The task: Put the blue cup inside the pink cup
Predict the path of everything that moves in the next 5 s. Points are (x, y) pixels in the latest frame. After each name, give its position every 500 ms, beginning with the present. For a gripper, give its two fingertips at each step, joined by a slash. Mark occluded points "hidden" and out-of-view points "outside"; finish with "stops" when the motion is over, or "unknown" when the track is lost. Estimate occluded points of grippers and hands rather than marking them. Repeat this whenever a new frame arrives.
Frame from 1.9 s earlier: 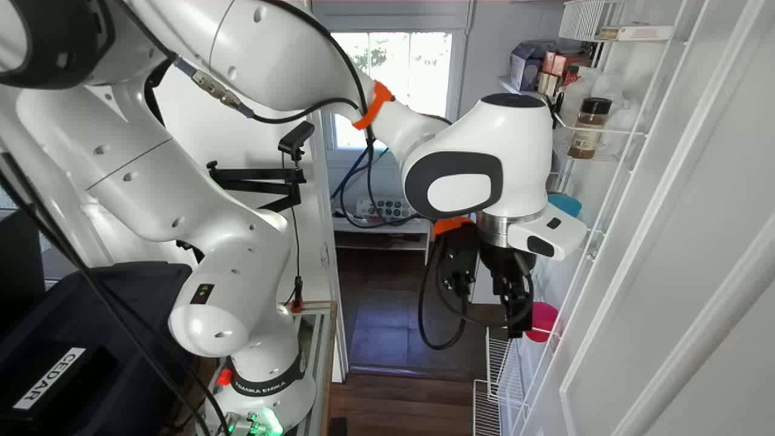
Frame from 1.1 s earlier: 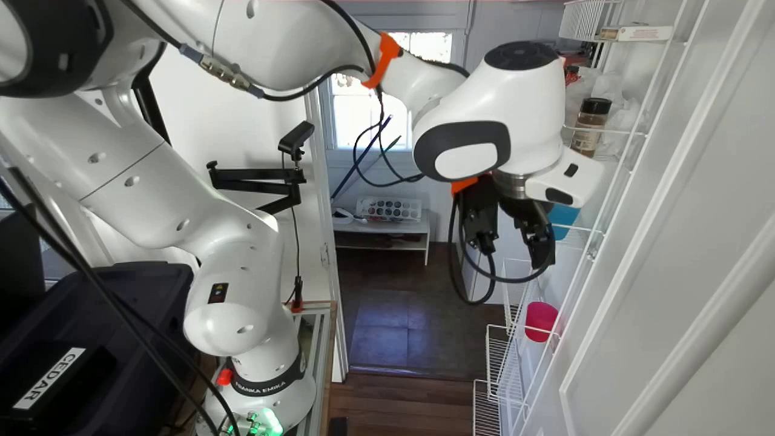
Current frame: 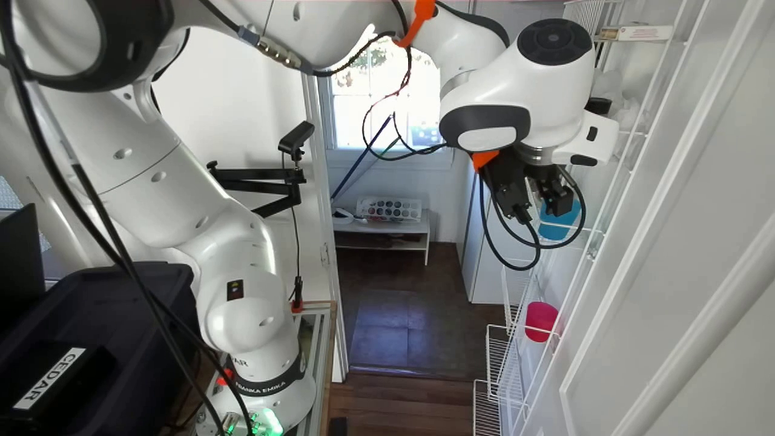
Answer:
blue cup: (559, 216) (559, 216) (559, 216) (559, 216) (559, 216) (559, 216) (558, 216) (557, 214) (557, 214) (560, 207) (563, 197)
gripper: (551, 211)/(528, 178) (562, 215)/(537, 184) (573, 220)/(547, 191) (577, 229)/(557, 201) (586, 233)/(564, 203) (595, 225)/(573, 203) (584, 213)/(560, 192) (576, 215)/(557, 198) (573, 218)/(559, 204) (569, 216)/(567, 215) (576, 207)/(575, 206)

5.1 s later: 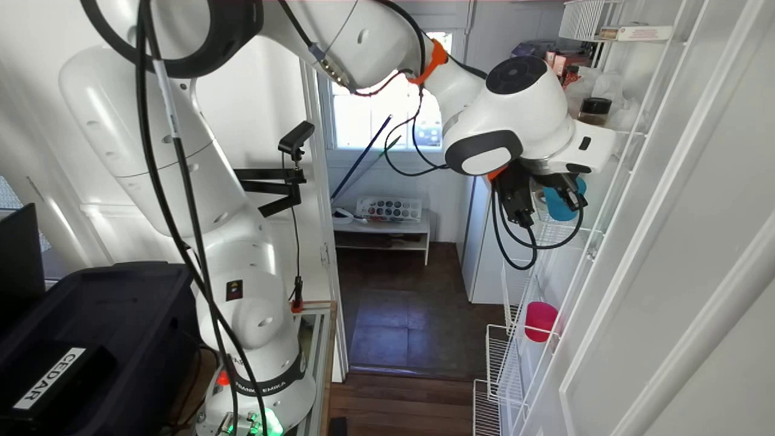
blue cup: (563, 196) (553, 193) (536, 193) (510, 210) (487, 240) (476, 265) (476, 266) hidden hidden (523, 292) (532, 295)
gripper: (574, 204)/(573, 203) (568, 195)/(567, 193) (549, 205)/(549, 203) (522, 219)/(521, 218) (491, 255)/(490, 254) (485, 281)/(485, 279) (485, 282)/(485, 280) (496, 283)/(496, 282) (507, 294)/(507, 293) (521, 305)/(521, 304) (534, 308)/(534, 307)

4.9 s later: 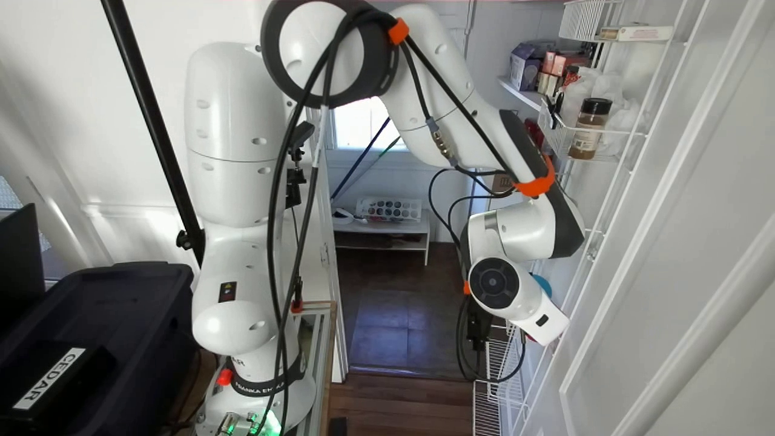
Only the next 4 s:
blue cup: (532, 294) (538, 298) (540, 303) stops
gripper: (533, 308)/(533, 306) (541, 312)/(541, 310) (544, 316)/(544, 314) (542, 320)/(542, 319) (538, 322)/(538, 321) (541, 326)/(537, 315) (543, 337)/(534, 306) (534, 344)/(524, 307) (512, 345)/(506, 305)

